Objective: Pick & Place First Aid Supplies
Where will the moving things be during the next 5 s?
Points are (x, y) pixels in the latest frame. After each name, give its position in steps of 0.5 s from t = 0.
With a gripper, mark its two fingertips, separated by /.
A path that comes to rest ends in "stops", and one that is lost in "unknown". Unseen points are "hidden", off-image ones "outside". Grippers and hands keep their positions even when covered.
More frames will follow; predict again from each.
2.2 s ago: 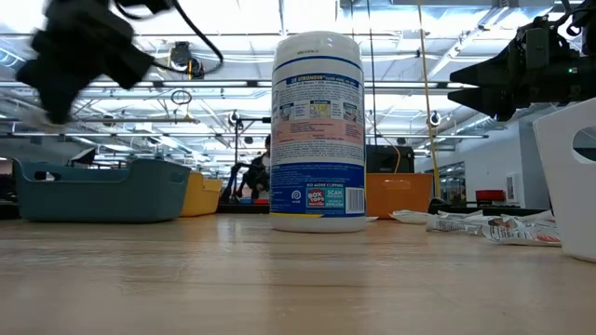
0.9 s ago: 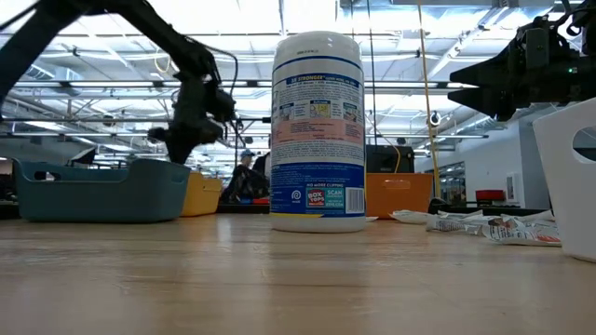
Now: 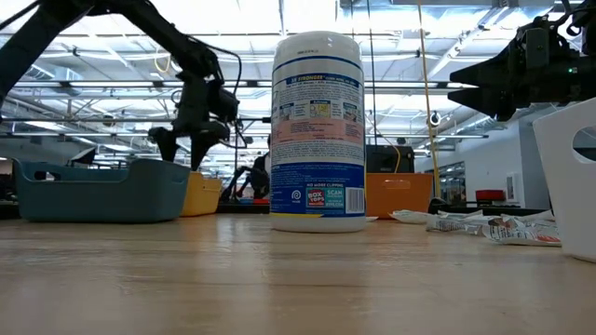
robot's left gripper: (167, 172)/(192, 170) (151, 146)/(181, 144) (68, 148)/(105, 144) outside outside outside outside outside outside outside (70, 153)/(71, 152)

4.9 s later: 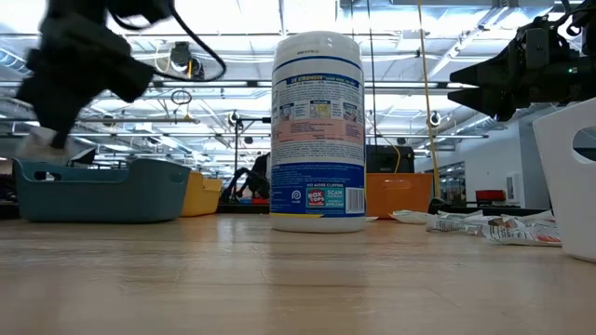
white gauze packet: (45, 149) (114, 158) (155, 154) hidden hidden hidden hidden hidden hidden hidden hidden
robot's left gripper: (51, 148)/(52, 148) (118, 160)/(119, 160) (165, 156)/(166, 156) (172, 192)/(173, 192) (164, 171)/(181, 168) (152, 149)/(158, 137) (74, 124)/(31, 97) outside outside outside outside

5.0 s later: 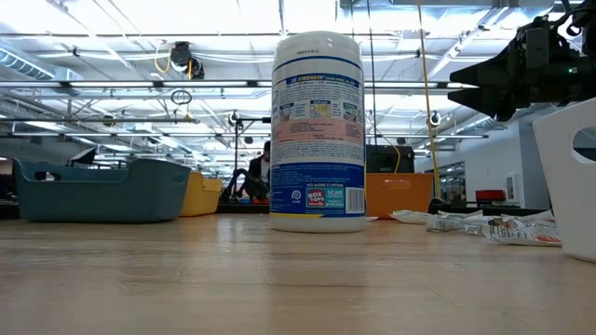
small white packet: hidden hidden hidden (77, 75) (128, 113) (178, 151) hidden hidden hidden hidden hidden
robot's left gripper: outside outside outside (84, 93)/(83, 93) (159, 130)/(159, 129) (176, 159)/(176, 159) (189, 192)/(188, 192) (200, 165)/(207, 166) (198, 111)/(214, 106) (166, 99)/(178, 89) (155, 105)/(165, 84)

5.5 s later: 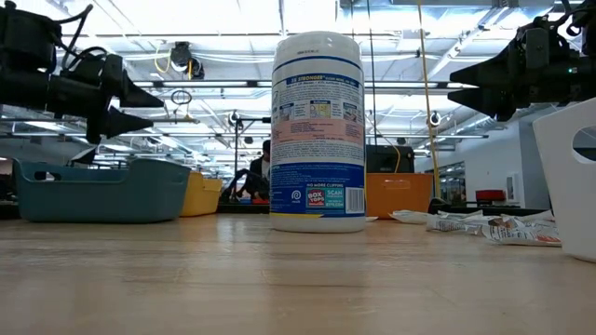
robot's left gripper: (155, 122)/(165, 103) (151, 89)/(156, 69) (151, 118)/(159, 101) stops
robot's right gripper: (453, 78)/(451, 94) (453, 78)/(451, 94) (453, 78)/(451, 94) (453, 78)/(451, 94) (453, 78)/(451, 94) (453, 76)/(451, 94) (454, 101)/(456, 115) (471, 119)/(471, 133) (409, 118)/(411, 126) (346, 145)/(349, 146) (328, 177)/(330, 175)

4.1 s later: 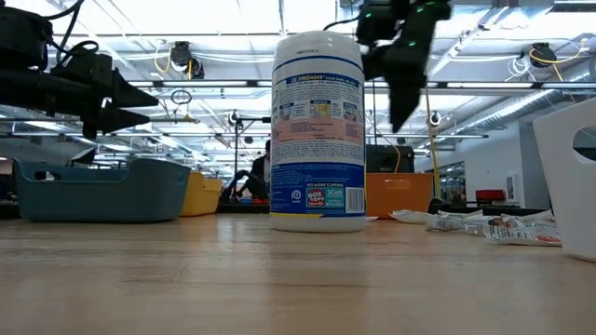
thin wrapped bandage: hidden hidden hidden hidden hidden hidden hidden (450, 143) (545, 143) hidden hidden
robot's right gripper: (394, 122)/(396, 129) (338, 150)/(340, 151) (327, 185)/(329, 183) (325, 205)/(327, 202) (327, 206)/(327, 206) (336, 155)/(336, 155) (378, 136)/(378, 136) (450, 132)/(450, 132) outside outside outside

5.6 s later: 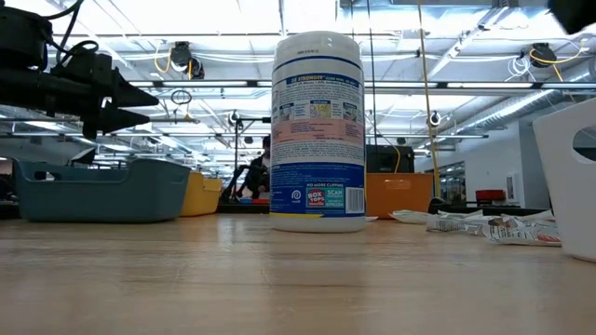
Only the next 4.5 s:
beige wrapped bandage: (468, 218) (468, 218) (468, 218) (468, 218) (469, 218) (470, 216) (472, 215) (469, 212) (480, 180) (485, 159)
robot's right gripper: outside (580, 104)/(565, 118) (473, 134)/(478, 138) (459, 150)/(475, 148) (447, 178)/(466, 177) (467, 193)/(482, 191) (473, 201)/(486, 199) (477, 202)/(478, 202) (478, 170)/(478, 170) (484, 151)/(484, 151)

